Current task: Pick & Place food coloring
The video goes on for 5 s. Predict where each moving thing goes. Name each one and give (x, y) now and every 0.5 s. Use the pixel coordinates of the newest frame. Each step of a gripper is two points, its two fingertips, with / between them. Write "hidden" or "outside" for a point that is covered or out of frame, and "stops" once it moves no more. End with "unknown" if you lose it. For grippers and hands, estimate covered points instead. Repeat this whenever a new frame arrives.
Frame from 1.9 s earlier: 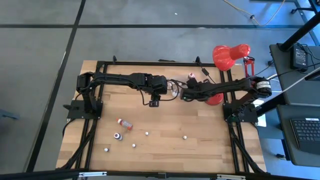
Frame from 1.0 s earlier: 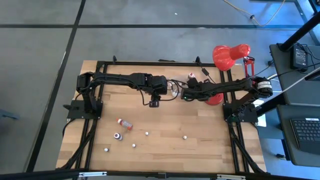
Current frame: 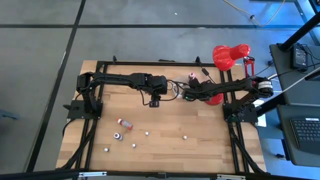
robot's left gripper: (161, 93)/(161, 97) (161, 93)/(161, 97) (157, 93)/(157, 98) (153, 95)/(154, 99) (153, 100)/(156, 106) (155, 109)/(158, 116) (155, 112)/(158, 119) (155, 112)/(158, 119) (152, 113)/(154, 120) stops
robot's right gripper: (192, 89)/(200, 85) (194, 86)/(202, 83) (184, 87)/(192, 82) (179, 117)/(181, 108) (186, 137)/(185, 127) (186, 142)/(185, 133) (185, 141)/(184, 134) (184, 136)/(184, 134) (179, 96)/(180, 94) (178, 88)/(180, 87) (178, 92)/(180, 90)

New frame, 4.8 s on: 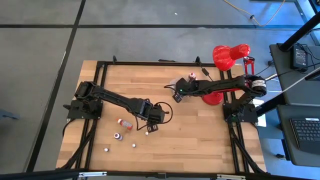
red food coloring bottle: (125, 124) (125, 124) (125, 124) (125, 124) (125, 124) (125, 124) (125, 124) (129, 124) (133, 120) (142, 115) (150, 111)
clear plastic container: (186, 87) (185, 87) (184, 87) (184, 87) (184, 87) (184, 87) (184, 87) (184, 87) (184, 87) (182, 90) (180, 91)
robot's left gripper: (152, 113)/(154, 120) (145, 113)/(148, 120) (133, 109)/(134, 116) (127, 106)/(129, 113) (117, 113)/(117, 120) (119, 116)/(117, 123) (122, 118)/(120, 125) (122, 120)/(121, 123) (126, 119)/(125, 120) (132, 113)/(132, 114) (142, 103)/(141, 104)
robot's right gripper: (178, 91)/(180, 89) (178, 93)/(180, 91) (177, 94)/(180, 91) (177, 95)/(181, 90) (174, 94)/(179, 90) (174, 94)/(179, 90) (174, 94)/(179, 90) (174, 94)/(179, 90) (174, 94)/(179, 90) (169, 96)/(173, 92) (162, 111)/(163, 106)

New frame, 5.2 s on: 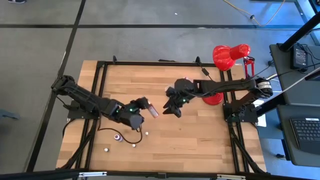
red food coloring bottle: (151, 109) (154, 107) (157, 99) hidden hidden hidden (151, 97) (143, 103) stops
robot's left gripper: (148, 100)/(147, 100) (153, 99)/(152, 98) (154, 89)/(152, 89) (158, 90)/(156, 90) (158, 91)/(157, 91) (156, 92)/(153, 94) (142, 102)/(141, 108) (136, 113)/(135, 118) (136, 109)/(136, 115) stops
robot's right gripper: (163, 113)/(163, 108) (163, 113)/(163, 107) (160, 102)/(163, 96) (157, 100)/(159, 94) (157, 99)/(158, 96) (157, 99)/(159, 96) (149, 98)/(150, 94) (139, 104)/(140, 101) (141, 105)/(142, 102) (141, 103)/(143, 100) (142, 104)/(144, 99)

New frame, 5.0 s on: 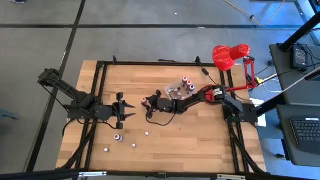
robot's right gripper: (142, 104)/(144, 99) (141, 102)/(144, 97) (144, 102)/(147, 97) (146, 100)/(148, 95) (143, 102)/(145, 97) (142, 103)/(144, 98) (142, 103)/(143, 99) (146, 99)/(147, 96) (159, 90)/(160, 87) (174, 85)/(176, 82) (176, 85)/(179, 82)

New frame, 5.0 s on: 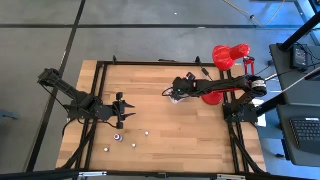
robot's left gripper: (136, 108)/(136, 113) (136, 107)/(136, 113) (136, 107)/(136, 112) (136, 107)/(136, 112) (136, 107)/(136, 113) (136, 107)/(136, 113) (136, 107)/(136, 113) (136, 107)/(136, 113) (137, 108)/(137, 114) (143, 116)/(142, 122) (151, 126)/(150, 131)
robot's right gripper: (176, 85)/(179, 82) (176, 86)/(179, 83) (176, 83)/(179, 81) (176, 83)/(179, 81) (176, 83)/(180, 81) (176, 83)/(180, 81) (175, 84)/(181, 80) (172, 80)/(178, 75) (155, 109)/(156, 101) (159, 131)/(158, 122) (159, 140)/(157, 131)

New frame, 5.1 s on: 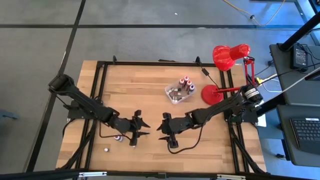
robot's left gripper: (151, 128)/(150, 134) (150, 134)/(149, 139) (150, 131)/(149, 135) (147, 131)/(146, 135) (147, 133)/(147, 134) (147, 132)/(147, 134) (147, 135)/(147, 135) (147, 135)/(147, 135) (146, 135)/(146, 136) (147, 132)/(147, 133) (149, 126)/(149, 127)
robot's right gripper: (159, 140)/(157, 131) (160, 139)/(158, 131) (160, 139)/(158, 131) (160, 139)/(158, 131) (160, 139)/(159, 131) (155, 142)/(153, 133) (151, 137)/(150, 129) (151, 136)/(150, 132) (153, 124)/(153, 122) (170, 90)/(171, 88) (175, 93)/(176, 91)

